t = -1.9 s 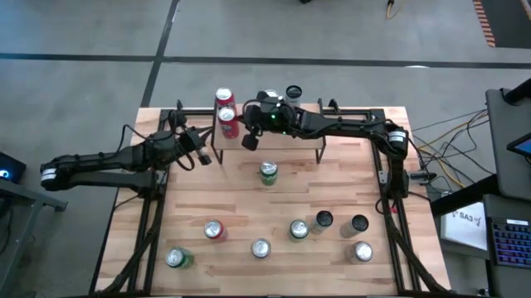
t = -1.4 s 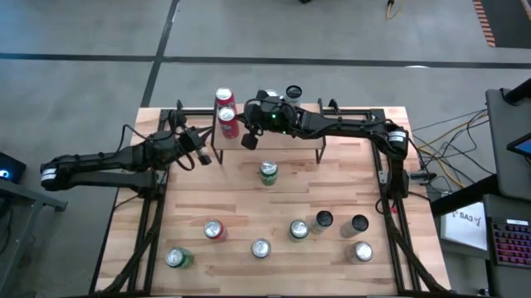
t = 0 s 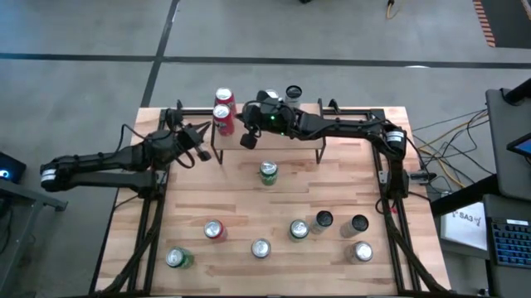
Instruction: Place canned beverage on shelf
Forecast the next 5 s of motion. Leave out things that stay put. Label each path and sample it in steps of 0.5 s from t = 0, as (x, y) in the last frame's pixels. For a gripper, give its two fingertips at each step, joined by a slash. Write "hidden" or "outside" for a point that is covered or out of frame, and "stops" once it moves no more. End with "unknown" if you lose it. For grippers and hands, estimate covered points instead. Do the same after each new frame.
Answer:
robot's left gripper: (210, 122)/(210, 122) (211, 127)/(211, 127) (212, 126)/(212, 126) (215, 121)/(215, 121) (214, 120)/(214, 120) (215, 119)/(215, 119) (217, 121)/(217, 121) (217, 120)/(217, 120) (218, 129)/(218, 129) (225, 141)/(225, 141) (231, 144)/(231, 144)
robot's right gripper: (236, 115)/(236, 115) (245, 111)/(245, 111) (245, 116)/(245, 116) (245, 116)/(245, 116) (236, 119)/(236, 119) (232, 119)/(232, 119) (232, 118)/(232, 118) (233, 117)/(233, 117) (236, 123)/(236, 123) (253, 140)/(253, 140) (274, 178)/(274, 178)

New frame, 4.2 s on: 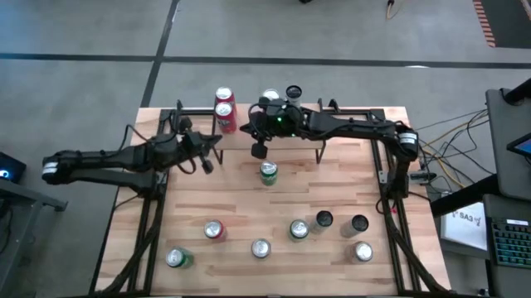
robot's left gripper: (222, 137)/(222, 137) (227, 141)/(227, 141) (232, 144)/(232, 144) stops
robot's right gripper: (240, 128)/(240, 128) (262, 154)/(262, 154) (284, 189)/(284, 189) (315, 192)/(315, 192) (330, 198)/(330, 198) (337, 216)/(337, 216) (331, 218)/(331, 218) (327, 221)/(327, 206) (326, 225)/(328, 203) (326, 225)/(326, 204) (326, 228)/(323, 207)

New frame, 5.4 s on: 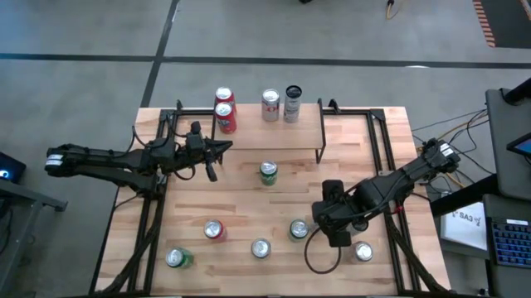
slim silver can with black top: (321, 222) (321, 222) (321, 222) (321, 222) (320, 222) (319, 221) (319, 215) (314, 197) (305, 161) (295, 145) (292, 133)
robot's right gripper: (324, 229)/(322, 208) (326, 228)/(324, 208) (325, 231)/(323, 210) (323, 232)/(321, 212) (323, 231)/(322, 213) (323, 229)/(322, 215) (326, 220)/(325, 206) (321, 205)/(320, 190) (311, 161)/(312, 146) (297, 153)/(296, 139) (296, 134)/(298, 121)

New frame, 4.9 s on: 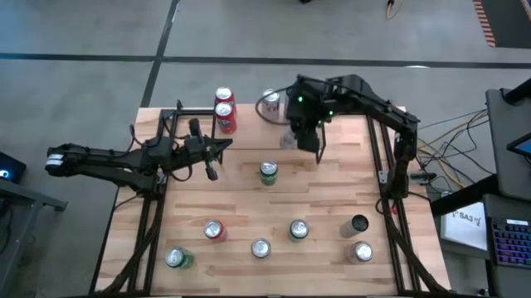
robot's right gripper: (295, 137)/(296, 124) (296, 130)/(300, 117) (293, 132)/(297, 120) (293, 128)/(298, 116) (293, 128)/(298, 116) (293, 128)/(299, 117) (292, 128)/(299, 117) (292, 128)/(299, 117) (292, 128)/(299, 116) (290, 127)/(299, 115) (290, 124)/(298, 112)

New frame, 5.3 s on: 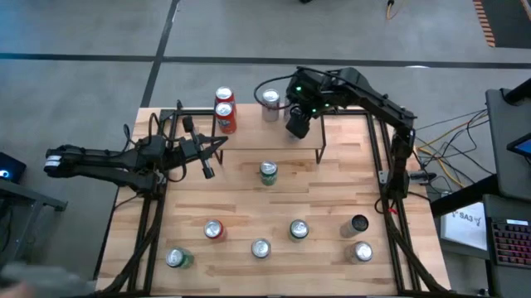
robot's left gripper: (228, 137)/(228, 137) (228, 137)/(228, 137) (228, 137)/(228, 137) (235, 143)/(235, 143) (267, 132)/(267, 132) (278, 135)/(278, 135) (280, 125)/(280, 125) (283, 126)/(283, 126) (282, 121)/(282, 121) stops
robot's right gripper: (293, 122)/(301, 109) (292, 106)/(299, 94) (295, 94)/(298, 87) (316, 119)/(316, 118) (315, 125)/(315, 125) (307, 141)/(307, 141) (301, 128)/(301, 128) stops

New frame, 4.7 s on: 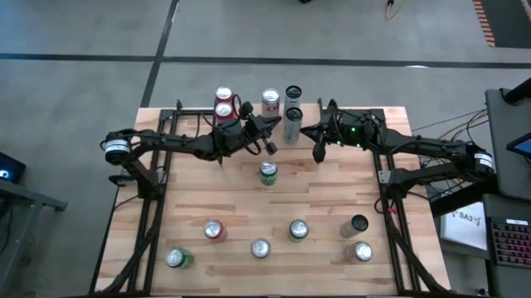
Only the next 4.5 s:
robot's left gripper: (282, 118)/(282, 118) (284, 118)/(284, 118) (286, 122)/(286, 122) (282, 122)/(282, 122) (282, 120)/(282, 120) (284, 121)/(284, 121) (286, 125)/(286, 125) (287, 127)/(287, 127) (283, 122)/(283, 122) (282, 118)/(282, 118)

